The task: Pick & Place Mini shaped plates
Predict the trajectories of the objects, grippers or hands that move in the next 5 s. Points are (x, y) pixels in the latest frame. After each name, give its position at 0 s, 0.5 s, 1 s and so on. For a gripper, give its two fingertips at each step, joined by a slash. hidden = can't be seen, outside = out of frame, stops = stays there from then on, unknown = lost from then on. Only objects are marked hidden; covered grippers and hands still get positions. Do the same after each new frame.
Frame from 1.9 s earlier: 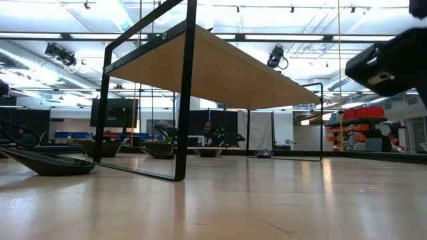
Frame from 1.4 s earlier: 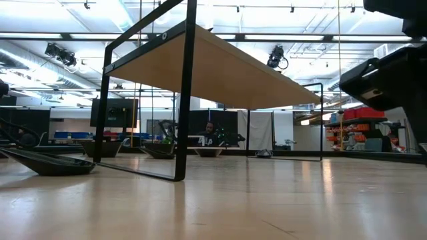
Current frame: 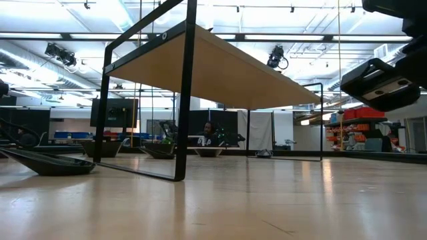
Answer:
black square mini plate: hidden hidden hidden hidden hidden hidden (253, 16) (263, 38) (269, 60) stops
robot's right gripper: outside outside outside outside outside outside (258, 22)/(258, 22) (268, 41)/(268, 41) (271, 63)/(271, 64) (273, 72)/(273, 72) (273, 69)/(273, 69)

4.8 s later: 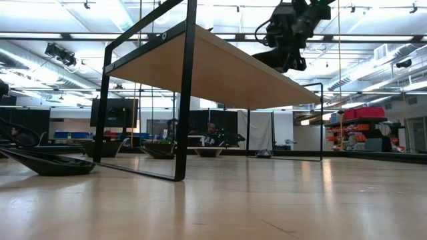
black square mini plate: (269, 61) (273, 65) (276, 72) (277, 79) stops
robot's right gripper: (272, 67)/(272, 67) (275, 75)/(275, 75) (273, 74)/(274, 75) (272, 70)/(274, 77) (280, 51)/(282, 58) (301, 46)/(301, 55) (324, 35)/(320, 46) outside/(357, 18) outside outside outside

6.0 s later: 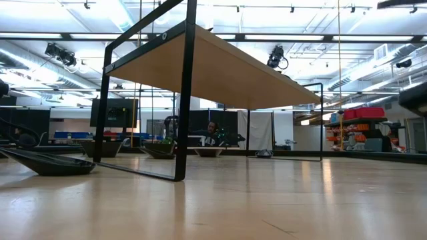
black scalloped mini plate: hidden hidden hidden hidden hidden hidden hidden (241, 21) (236, 28) (230, 35) (229, 45)
robot's right gripper: outside outside outside outside outside outside outside (262, 16)/(262, 16) (233, 33)/(233, 33) (236, 36)/(236, 36) (234, 52)/(234, 52)

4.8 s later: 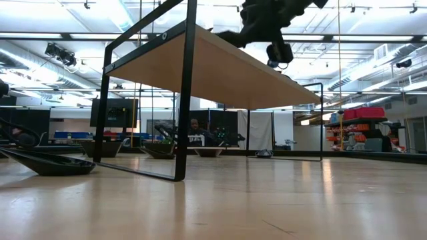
robot's right gripper: (234, 43)/(234, 43) (234, 54)/(234, 54) (229, 47)/(232, 55) (235, 34)/(240, 48) (266, 33)/(266, 47) (357, 15)/(334, 35) outside outside outside outside outside

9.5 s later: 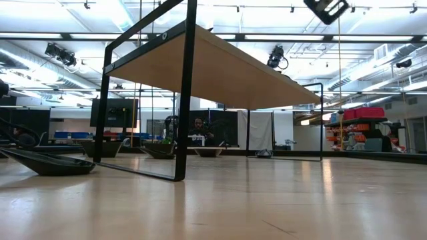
black teardrop mini plate: hidden hidden hidden hidden (268, 1) (259, 15) (248, 31) (256, 47) (262, 57) (262, 59) (260, 63)
robot's right gripper: outside outside outside outside (278, 9)/(278, 9) (263, 23)/(263, 23) (259, 40)/(259, 40) (266, 56)/(266, 56) (270, 64)/(270, 64) stops

